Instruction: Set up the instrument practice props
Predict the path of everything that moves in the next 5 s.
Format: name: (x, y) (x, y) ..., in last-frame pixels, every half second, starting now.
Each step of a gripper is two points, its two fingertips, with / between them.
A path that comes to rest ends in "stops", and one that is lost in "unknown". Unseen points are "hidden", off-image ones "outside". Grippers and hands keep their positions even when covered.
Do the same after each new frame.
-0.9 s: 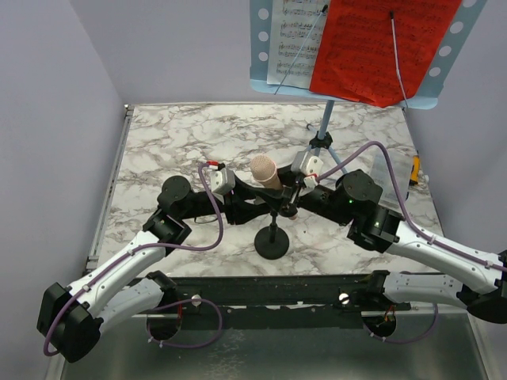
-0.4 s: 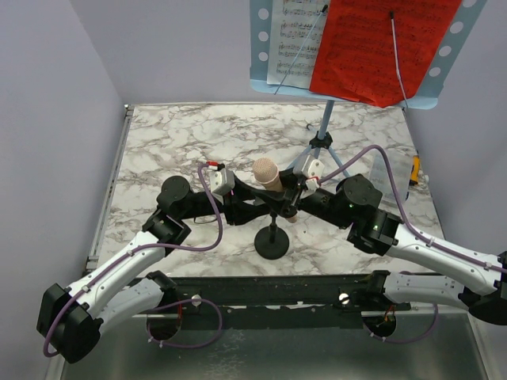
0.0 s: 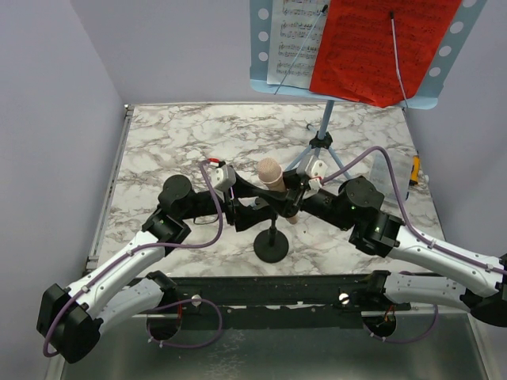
beige microphone: (278, 188) (277, 189) (276, 189) (276, 187) (275, 187) (272, 191) (269, 192) (269, 194) (265, 190) (244, 172) (214, 146)
black round-base microphone stand: (272, 232) (272, 233) (271, 233) (269, 233) (268, 233) (268, 234) (266, 234) (265, 234) (263, 233) (257, 227) (220, 198)
robot's left gripper: (266, 193)/(271, 215) (264, 193)/(270, 218) (265, 195)/(270, 215) (266, 198)/(271, 213) (265, 202)/(269, 214) (264, 208)/(268, 218) (264, 211)/(268, 221) (264, 213)/(268, 222) (253, 201)/(263, 222) (169, 171)/(197, 176) (144, 183)/(173, 177)
robot's right gripper: (255, 188)/(261, 177) (265, 204)/(284, 180) (266, 203)/(282, 190) (270, 203)/(281, 193) (268, 206)/(278, 196) (265, 210)/(275, 199) (263, 210)/(273, 200) (263, 212)/(272, 202) (263, 206)/(273, 197) (242, 186)/(254, 178) (211, 158)/(224, 151)

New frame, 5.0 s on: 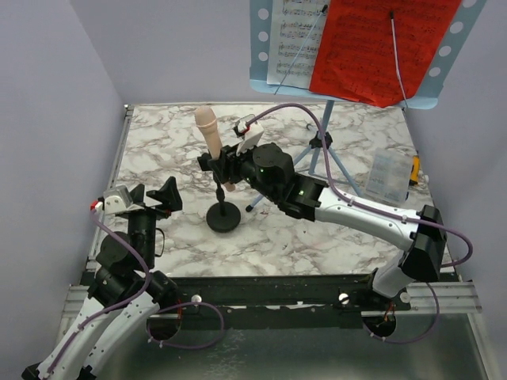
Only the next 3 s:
beige microphone: (214, 146) (208, 106) (226, 105) (228, 118) (229, 123) stops
black round-base microphone stand: (220, 198) (222, 158) (227, 162) (231, 167) stops
robot's left gripper: (144, 183)/(174, 177) (139, 186)/(169, 178) (140, 185)/(170, 179) (142, 185)/(171, 179) (143, 185)/(173, 178) (120, 171)/(150, 163) (63, 150)/(93, 149)
robot's right gripper: (211, 158)/(224, 152) (205, 120)/(220, 116) (219, 117)/(234, 117) (212, 123)/(244, 120) (224, 179)/(251, 163) (308, 179)/(334, 164) (371, 152)/(395, 133)

